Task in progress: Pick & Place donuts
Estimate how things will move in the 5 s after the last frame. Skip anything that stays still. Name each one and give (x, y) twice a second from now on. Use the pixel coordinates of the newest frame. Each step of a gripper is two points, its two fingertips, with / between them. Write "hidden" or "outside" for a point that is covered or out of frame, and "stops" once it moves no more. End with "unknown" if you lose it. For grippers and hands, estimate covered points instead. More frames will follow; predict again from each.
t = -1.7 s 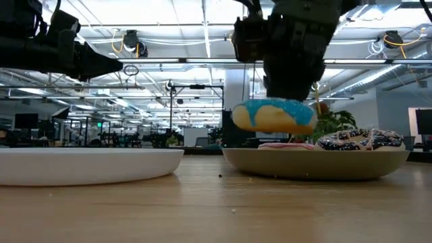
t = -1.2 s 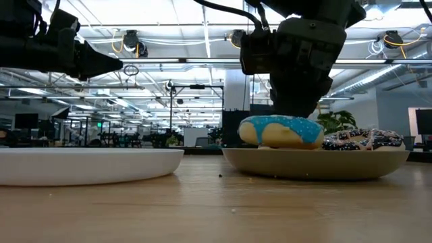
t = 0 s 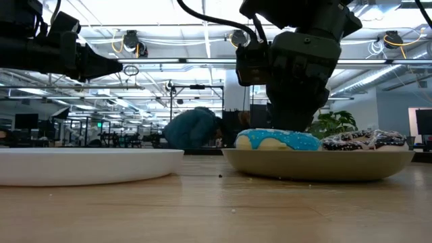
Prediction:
large blue frosted donut: (279, 144) (278, 141) (273, 144) (270, 146) stops
robot's left gripper: (125, 67)/(125, 66) (125, 67)/(125, 66) (125, 67)/(125, 66) (125, 67)/(125, 66) (125, 65)/(125, 64) (125, 62)/(125, 61) (125, 58)/(124, 56) (113, 76)/(112, 74) (100, 24)/(100, 24) outside outside
robot's right gripper: (274, 146)/(274, 149) (275, 144)/(275, 151) (269, 126)/(269, 137) (283, 81)/(282, 95) (314, 42)/(310, 51) (320, 49)/(320, 49) (326, 42)/(326, 42) (333, 31)/(333, 31) (332, 43)/(332, 43) (337, 31)/(337, 31) (339, 23)/(339, 23)

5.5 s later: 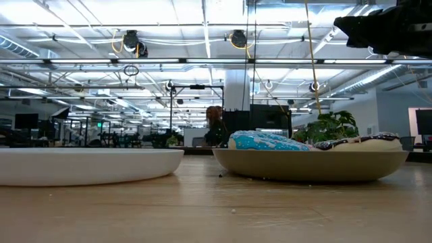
small brown-topped donut: hidden hidden hidden hidden hidden hidden hidden (92, 141) (99, 160) (104, 159) (107, 159)
robot's left gripper: outside outside outside outside outside outside (29, 107)/(28, 107) (105, 151)/(105, 151) (109, 170)/(108, 171) (121, 139)/(119, 141) (57, 96)/(38, 89)

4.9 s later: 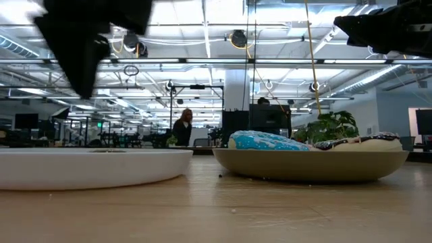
robot's left gripper: (90, 105)/(81, 100) outside outside outside outside outside outside outside outside outside outside

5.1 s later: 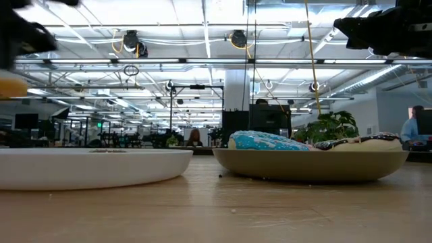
small blue frosted donut: (3, 85) (44, 127) (48, 151) (46, 155) (49, 147) (53, 137) (46, 134) (36, 134) (34, 133) (34, 131) (30, 132)
robot's left gripper: outside (73, 135)/(72, 135) (51, 166)/(50, 167) (61, 166)/(53, 167) (63, 165)/(42, 169) (62, 146)/(48, 148) (61, 144)/(51, 145) (53, 144)/(43, 145) (57, 144)/(50, 144) (69, 143)/(40, 142) (64, 146)/(42, 147)

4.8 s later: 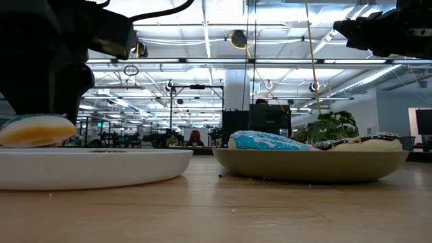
small blue frosted donut: (36, 130) (20, 135) (53, 137) (42, 135) (31, 134) (26, 132) (40, 129) (54, 125) (78, 131) (97, 151) (105, 159)
robot's left gripper: (71, 142)/(45, 141) (51, 148)/(32, 145) (69, 144)/(60, 146) (70, 143)/(67, 144) (36, 144)/(33, 143) (34, 143)/(30, 143) (48, 142)/(44, 140) (72, 139)/(70, 136) (85, 135)/(83, 129) (76, 135)/(70, 129) outside
robot's right gripper: (338, 27)/(338, 27) (338, 27)/(338, 27) (331, 4)/(331, 4) outside outside (119, 42)/(119, 42) (106, 57)/(106, 57) (107, 74)/(107, 74) (106, 84)/(106, 84) (108, 90)/(108, 90) outside

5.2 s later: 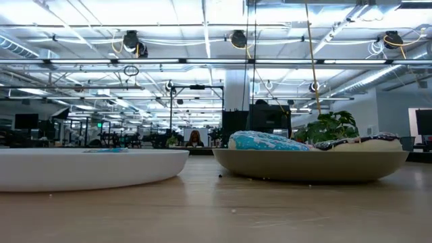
robot's left gripper: outside outside (35, 9)/outside (62, 64)/(51, 58) (56, 52)/(41, 39) outside outside outside outside outside outside
robot's right gripper: outside outside outside outside (372, 4)/(372, 4) (372, 7)/(372, 7) (372, 2)/(372, 2) stops

